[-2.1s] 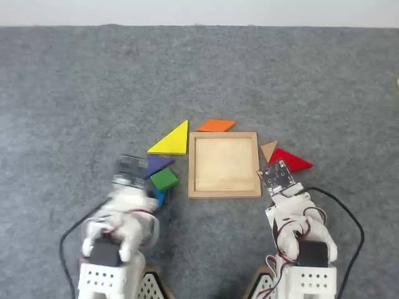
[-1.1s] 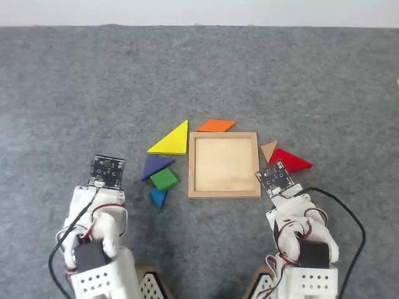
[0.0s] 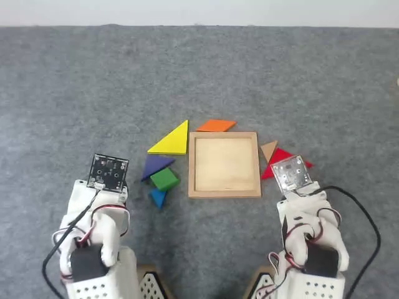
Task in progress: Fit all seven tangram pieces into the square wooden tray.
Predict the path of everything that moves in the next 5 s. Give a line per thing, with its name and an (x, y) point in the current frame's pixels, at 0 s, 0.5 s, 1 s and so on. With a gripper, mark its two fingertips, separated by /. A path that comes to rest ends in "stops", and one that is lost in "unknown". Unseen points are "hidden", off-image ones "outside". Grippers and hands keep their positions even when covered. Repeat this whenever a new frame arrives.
large yellow triangle: (173, 142) (173, 142) (173, 142) (173, 142) (173, 142) (173, 142) (173, 142) (172, 142) (168, 142) (162, 142) (159, 140)
left gripper: (123, 183)/(118, 182) (122, 168)/(115, 167) (123, 152)/(102, 145) (131, 139)/(105, 135) (139, 143)/(113, 143) (154, 148)/(129, 143) (172, 153)/(148, 140) (186, 156)/(163, 138) (182, 155)/(160, 137) (178, 155)/(157, 137) (174, 156)/(155, 137)
right gripper: (287, 192)/(292, 189) (294, 187)/(299, 184) (305, 149)/(311, 146) (305, 120)/(312, 117) (286, 133)/(292, 129) (284, 150)/(290, 146) (285, 167)/(292, 165) (287, 181)/(294, 179) stops

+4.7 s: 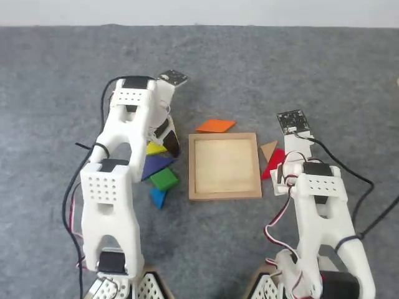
large yellow triangle: (158, 141) (160, 139) (164, 131) (164, 132) (163, 132) (163, 133) (164, 135) (164, 135) (165, 135) (165, 134) (168, 137)
left gripper: (176, 158)/(154, 138) (172, 155)/(156, 136) (173, 145)/(159, 129) (181, 138)/(156, 129) (187, 133)/(154, 128) (183, 134)/(154, 128) (178, 138)/(156, 131) (180, 133)/(153, 125) (184, 133)/(154, 128) (188, 133)/(154, 131) (186, 136)/(159, 133)

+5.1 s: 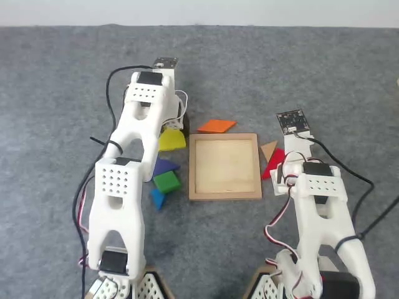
large yellow triangle: (169, 138) (161, 146) (161, 146) (161, 146) (161, 146) (160, 146) (165, 136) (155, 114) (151, 114) (154, 110) (158, 104)
green square: (167, 183) (167, 183) (167, 183) (167, 183) (169, 183) (171, 184) (174, 186) stops
left gripper: (186, 137)/(160, 133) (163, 136)/(147, 131) (164, 142)/(149, 134) (165, 147)/(152, 137) (166, 154)/(153, 140) (167, 161)/(154, 143) (169, 158)/(160, 139) (162, 122)/(151, 111) (165, 115)/(145, 109) (168, 116)/(147, 108) (170, 116)/(152, 107)

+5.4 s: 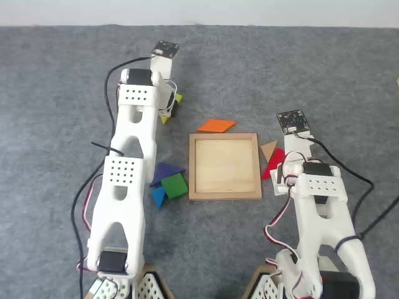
large yellow triangle: (162, 100) (159, 94) (155, 107) (153, 121) (153, 131) stops
large red triangle: (284, 164) (284, 164) (284, 164) (284, 164) (284, 164) (284, 164) (287, 167) (302, 176) (308, 178) (309, 175) (310, 172)
left gripper: (172, 116)/(155, 105) (165, 103)/(153, 95) (166, 107)/(153, 100) (165, 119)/(153, 111) (161, 135)/(144, 127) (154, 138)/(129, 135) (149, 139)/(125, 140) stops
right gripper: (287, 181)/(294, 179) (287, 181)/(294, 179) (287, 181)/(294, 179) (287, 181)/(294, 179) (291, 172)/(298, 171) (287, 162)/(296, 159) (268, 167)/(282, 163) (285, 172)/(299, 171) (293, 177)/(307, 173) (296, 180)/(309, 171) (299, 184)/(310, 170)

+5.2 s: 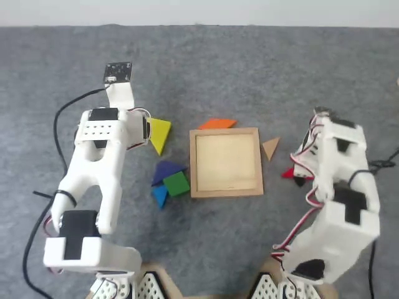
large red triangle: (310, 171) (311, 167) (312, 163) (314, 159) (315, 156) (316, 155) (316, 160) (316, 168) (314, 173) (312, 173) (310, 171)
right gripper: (300, 186)/(311, 169) (303, 179)/(312, 164) (306, 173)/(313, 158) (309, 166)/(314, 153) (312, 163)/(319, 149) (313, 162)/(321, 149) (313, 162)/(321, 151) (314, 167)/(319, 154) (311, 178)/(315, 162) (309, 182)/(313, 165) (306, 180)/(312, 163)

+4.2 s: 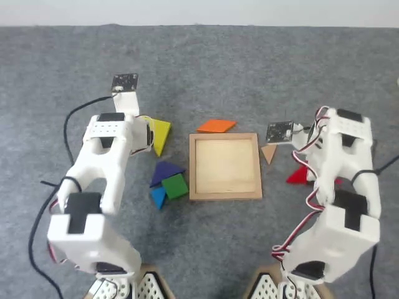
large red triangle: (313, 175) (311, 172) (309, 169) (309, 161) stops
right gripper: (310, 183)/(314, 166) (308, 181)/(312, 164) (305, 180)/(311, 162) (304, 170)/(312, 154) (303, 170)/(312, 155) (303, 173)/(312, 158) (302, 175)/(312, 159) (302, 172)/(313, 157) (303, 169)/(315, 155) (302, 170)/(314, 157) (302, 172)/(314, 159)

